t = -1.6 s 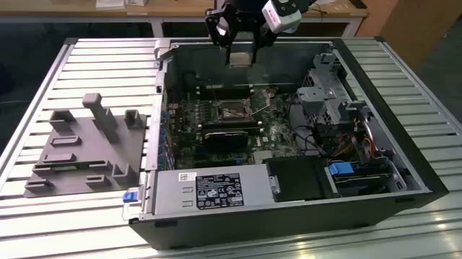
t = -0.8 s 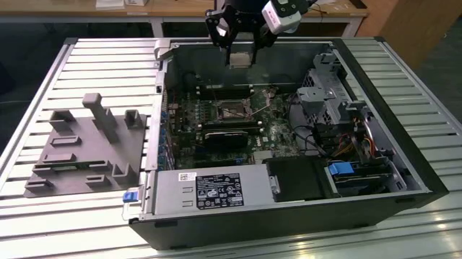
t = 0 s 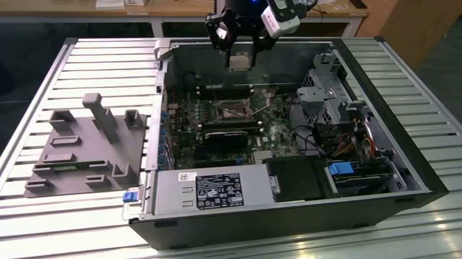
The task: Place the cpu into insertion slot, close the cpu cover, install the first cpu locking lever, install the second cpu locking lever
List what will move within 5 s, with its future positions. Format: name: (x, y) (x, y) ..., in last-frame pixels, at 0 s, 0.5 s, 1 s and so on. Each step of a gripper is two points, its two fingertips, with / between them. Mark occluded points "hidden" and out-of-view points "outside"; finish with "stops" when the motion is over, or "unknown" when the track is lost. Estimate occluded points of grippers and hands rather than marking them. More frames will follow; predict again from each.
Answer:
silver square CPU: (240, 63) (239, 66) (239, 68) (239, 71) (239, 74) (239, 78) (238, 81) (238, 85) stops
gripper: (251, 64)/(230, 64) (251, 66)/(230, 66) (250, 69)/(230, 69) (250, 73)/(229, 72) (249, 76)/(229, 76) (249, 79)/(229, 79) (248, 82)/(229, 82) (248, 85)/(229, 85) (248, 87)/(229, 87) stops

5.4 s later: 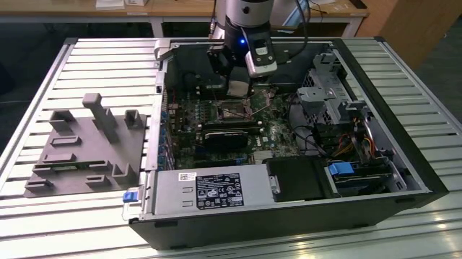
silver square CPU: (238, 89) (238, 90) (238, 91) (238, 92) (238, 93) (238, 94) (239, 96) (239, 97) (239, 98) stops
gripper: (249, 91)/(231, 87) (250, 93)/(231, 88) (250, 94)/(232, 88) (250, 96)/(233, 89) (250, 98)/(234, 90) (250, 99)/(235, 90) (250, 101)/(236, 91) (249, 103)/(237, 92) (249, 104)/(238, 93) stops

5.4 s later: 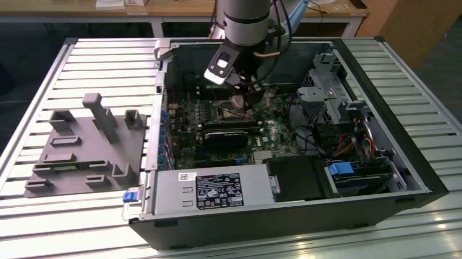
gripper: (248, 109)/(241, 96) (247, 111)/(242, 97) (247, 112)/(243, 99) (246, 113)/(243, 99) (245, 111)/(242, 98) (244, 110)/(242, 97) (241, 111)/(239, 98) (238, 111)/(236, 99) stops

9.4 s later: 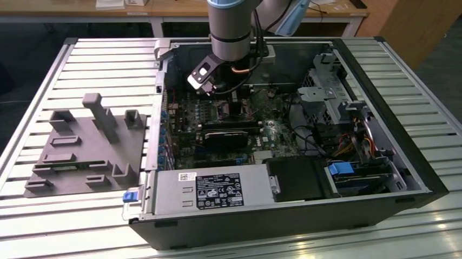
gripper: (235, 118)/(234, 103) (235, 117)/(234, 102) (235, 115)/(234, 101) (235, 115)/(234, 101) (235, 113)/(234, 104) (235, 111)/(234, 106) (235, 109)/(235, 108) (235, 108)/(235, 108) (235, 106)/(235, 106) (235, 102)/(235, 102) (236, 99)/(236, 99)

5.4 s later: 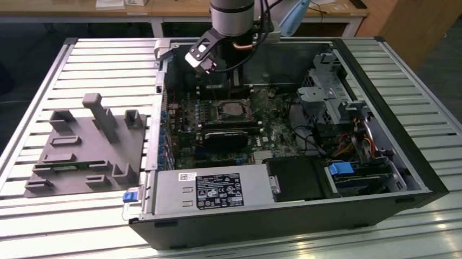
gripper: (236, 96)/(236, 96) (236, 96)/(236, 96) (236, 96)/(236, 96) (236, 96)/(236, 96) (236, 96)/(236, 96) (240, 96)/(240, 96) (246, 95)/(246, 95) (250, 95)/(250, 95) (250, 94)/(250, 94) (250, 94)/(250, 94) (257, 93)/(257, 93)

